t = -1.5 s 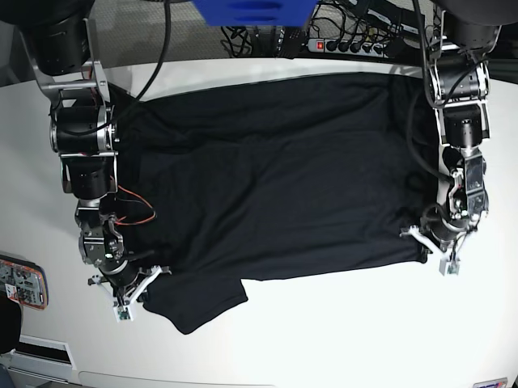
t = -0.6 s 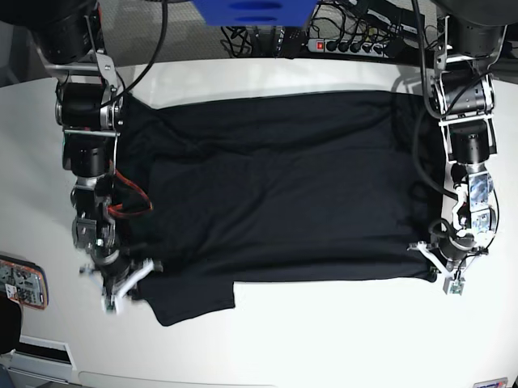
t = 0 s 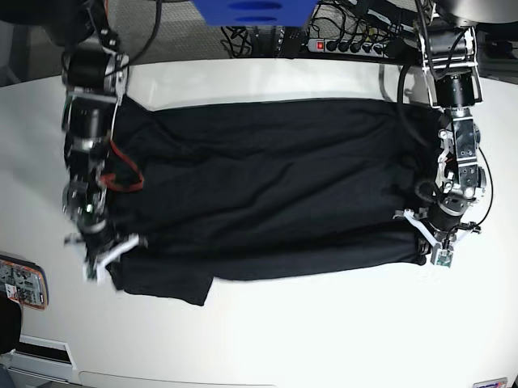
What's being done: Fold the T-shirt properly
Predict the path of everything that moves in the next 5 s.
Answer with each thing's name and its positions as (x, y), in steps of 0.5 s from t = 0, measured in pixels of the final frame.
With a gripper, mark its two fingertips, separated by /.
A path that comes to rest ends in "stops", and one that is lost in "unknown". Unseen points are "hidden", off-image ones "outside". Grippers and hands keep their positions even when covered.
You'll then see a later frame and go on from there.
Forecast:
black T-shirt: (265, 194) (264, 188) (263, 182) (257, 177) (257, 167) (254, 162) (251, 160) (246, 157) (245, 155) (249, 149) (250, 149)
robot's left gripper: (428, 260)/(426, 259) (438, 257)/(436, 257) (444, 245)/(442, 245) (438, 232)/(436, 232) (461, 222)/(459, 222) (451, 197)/(449, 197) (450, 185)/(448, 185) (441, 160)/(439, 160) (438, 150)/(435, 150) (453, 137)/(446, 137) (460, 158)/(453, 157)
robot's right gripper: (116, 266)/(115, 266) (114, 258)/(113, 258) (110, 253)/(109, 253) (94, 247)/(94, 247) (97, 232)/(96, 232) (87, 213)/(86, 213) (89, 182)/(88, 182) (94, 160)/(94, 160) (110, 151)/(88, 150) (110, 160)/(84, 159) (105, 176)/(77, 176)

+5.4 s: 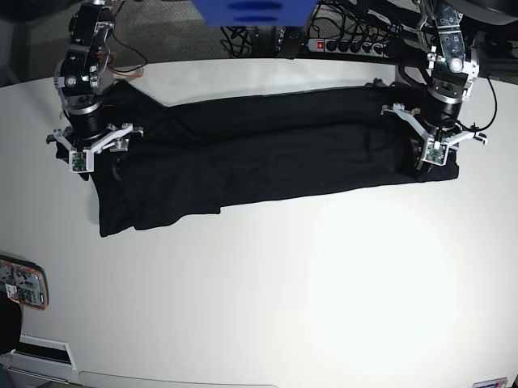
black T-shirt: (250, 149) (250, 149) (250, 149) (250, 149) (250, 150) (251, 156) (253, 173) (253, 179) stops
robot's left gripper: (433, 176)/(425, 175) (463, 141)/(456, 140) (474, 126)/(465, 125) (452, 171)/(443, 171) (426, 155)/(419, 155) (428, 180)/(422, 180) (433, 201)/(428, 200) (425, 223)/(419, 223) (439, 221)/(429, 219) (463, 210)/(450, 208) (490, 203)/(467, 199)
robot's right gripper: (113, 169)/(85, 168) (112, 168)/(85, 167) (113, 168)/(85, 167) (124, 168)/(96, 169) (145, 187)/(118, 188) (151, 171)/(125, 172) (153, 194)/(128, 193) (152, 193)/(126, 193) (140, 224)/(111, 225) (169, 171)/(140, 177) (175, 174)/(145, 181)

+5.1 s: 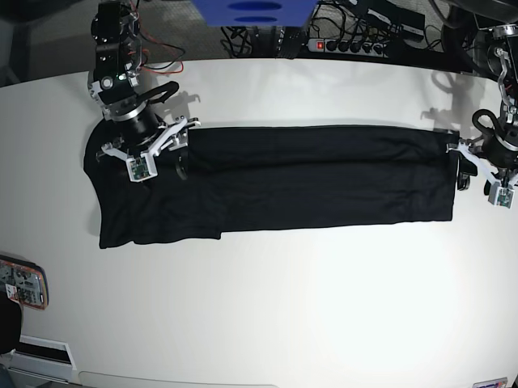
black T-shirt: (254, 179) (254, 179) (254, 179) (254, 179) (257, 180) (270, 182) (263, 183) (249, 183) (239, 182) (236, 181) (235, 180)
robot's left gripper: (489, 201)/(467, 198) (496, 197)/(478, 201) (468, 182)/(451, 183) (453, 184)/(436, 185) (442, 188)/(441, 188) (464, 198)/(462, 198) (437, 224)/(436, 224) (388, 217)/(386, 216) (344, 217)/(342, 216) (320, 203)/(318, 202) (288, 193)/(287, 192)
robot's right gripper: (175, 170)/(146, 177) (205, 168)/(175, 179) stops

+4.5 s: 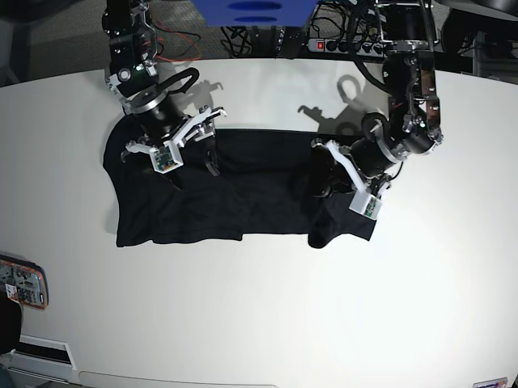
robot's left gripper: (320, 203)/(318, 202) (288, 193)/(287, 192) (298, 213)/(270, 196) (255, 204)/(227, 181) (304, 219)/(272, 199) (419, 225)/(381, 212) (462, 189)/(420, 179) (461, 188)/(419, 178) (460, 188)/(419, 178) (456, 188)/(414, 177) (465, 188)/(423, 181)
robot's right gripper: (205, 167)/(175, 178) (206, 166)/(176, 177) (206, 163)/(176, 174) (202, 165)/(172, 175) (154, 198)/(123, 203) (85, 227)/(56, 222) (115, 192)/(88, 188) (126, 188)/(102, 182) (126, 176)/(104, 169) (149, 179)/(127, 174) (136, 174)/(135, 174)

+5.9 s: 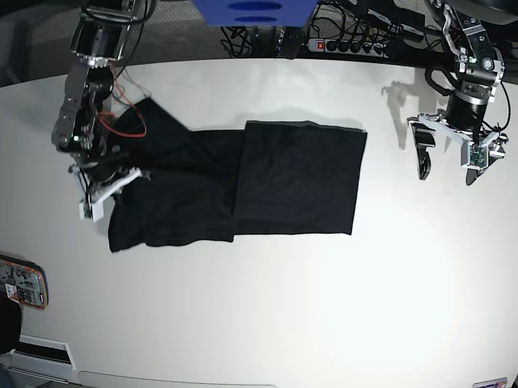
black T-shirt: (227, 179) (198, 184) (212, 183) (224, 185) (245, 187) (258, 185) (264, 181) stops
robot's left gripper: (472, 188)/(431, 184) (472, 188)/(431, 184) (472, 188)/(430, 184) (447, 191)/(405, 184) (440, 187)/(399, 179) (441, 187)/(400, 179) (460, 183)/(419, 177) (459, 179)/(418, 174) (459, 179)/(418, 174) (458, 179)/(417, 174) (433, 181)/(392, 172)
robot's right gripper: (125, 188)/(124, 188) (97, 198)/(95, 198) (134, 200)/(132, 200) (169, 203)/(167, 204) (217, 218)/(215, 220) (270, 208)/(269, 210) (293, 182)/(291, 184) (290, 214)/(288, 215) (302, 192)/(293, 203) (331, 218)/(305, 239) (266, 237)/(235, 252)

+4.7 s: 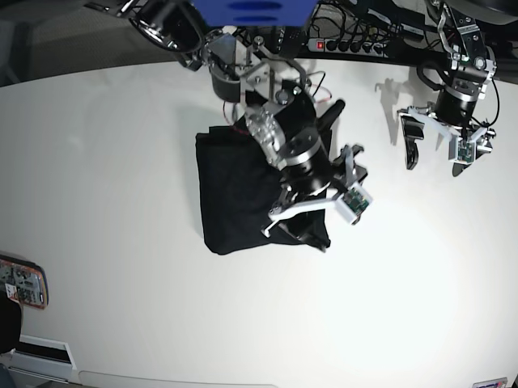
black T-shirt: (263, 183) (263, 183) (263, 183) (263, 183) (262, 187) (264, 186) (273, 185) (279, 185) (277, 186) (280, 183) (276, 182)
robot's left gripper: (458, 179)/(417, 174) (387, 172)/(346, 158) (330, 157)/(290, 138) (324, 164)/(287, 147) (325, 174)/(289, 157) (346, 180)/(309, 165) (369, 197)/(331, 186) (375, 216)/(338, 205) (364, 236)/(330, 220) (355, 239)/(321, 222) (392, 233)/(355, 220)
robot's right gripper: (327, 220)/(298, 241) (245, 251)/(213, 262) (249, 282)/(218, 289) (233, 267)/(207, 275) (203, 257)/(178, 264) (212, 233)/(186, 241) (206, 202)/(180, 211) (215, 175)/(188, 185) (243, 151)/(215, 164) (250, 146)/(223, 159) (226, 168)/(197, 179)

